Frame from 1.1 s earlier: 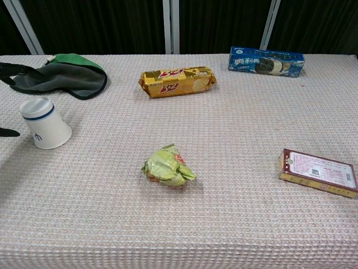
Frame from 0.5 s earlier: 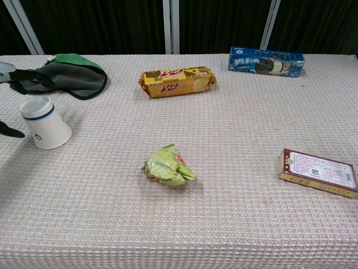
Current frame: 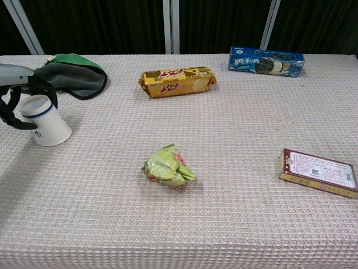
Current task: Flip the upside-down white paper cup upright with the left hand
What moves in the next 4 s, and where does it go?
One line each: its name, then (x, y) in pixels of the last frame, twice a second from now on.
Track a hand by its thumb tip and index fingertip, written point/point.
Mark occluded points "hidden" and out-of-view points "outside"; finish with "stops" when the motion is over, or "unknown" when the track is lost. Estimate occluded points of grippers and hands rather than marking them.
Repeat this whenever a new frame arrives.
white paper cup: (46, 121) (76, 105) (82, 107) (78, 114) (81, 112) (83, 108) (76, 99) (63, 103) (59, 104)
left robot hand: (36, 127)/(56, 106) (69, 110)/(86, 90) (72, 114)/(89, 92) (61, 125)/(85, 98) (71, 123)/(94, 98) (91, 118)/(103, 97) (84, 102)/(93, 83) (66, 102)/(66, 70) outside

